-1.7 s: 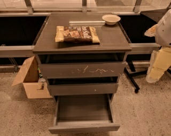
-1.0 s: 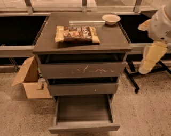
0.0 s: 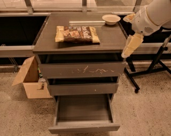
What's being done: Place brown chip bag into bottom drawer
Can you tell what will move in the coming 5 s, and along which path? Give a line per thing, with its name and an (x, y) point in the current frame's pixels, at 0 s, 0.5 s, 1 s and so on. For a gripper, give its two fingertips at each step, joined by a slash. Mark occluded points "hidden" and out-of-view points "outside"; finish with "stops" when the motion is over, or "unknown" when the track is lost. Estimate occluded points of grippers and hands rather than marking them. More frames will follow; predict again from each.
brown chip bag: (77, 35) (77, 35) (77, 35) (77, 35) (77, 35) (77, 35) (77, 34) (76, 33) (79, 29) (82, 27) (81, 31)
robot gripper with yellow fingers: (124, 56)/(123, 19) (114, 52)/(114, 17) (104, 47)/(104, 15) (95, 44)/(96, 15) (89, 44)/(91, 20) (83, 43)/(86, 24) (80, 39)/(83, 27) (80, 33)/(82, 29) (84, 29)/(86, 25) (88, 27)/(90, 24) (88, 30)/(90, 26)

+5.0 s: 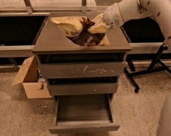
brown chip bag: (81, 31) (77, 46) (78, 59) (80, 70) (83, 82) (87, 89) (91, 96) (95, 101) (98, 102) (99, 104) (99, 108)
robot gripper with yellow fingers: (88, 30)/(90, 26) (84, 45)/(86, 41) (84, 57)/(86, 53) (87, 68)/(88, 64) (89, 79)/(90, 75) (92, 87)/(93, 83) (96, 94)/(97, 91) (99, 100)/(100, 97) (102, 102)/(103, 100) (102, 103)/(103, 101) (102, 108)/(103, 106)

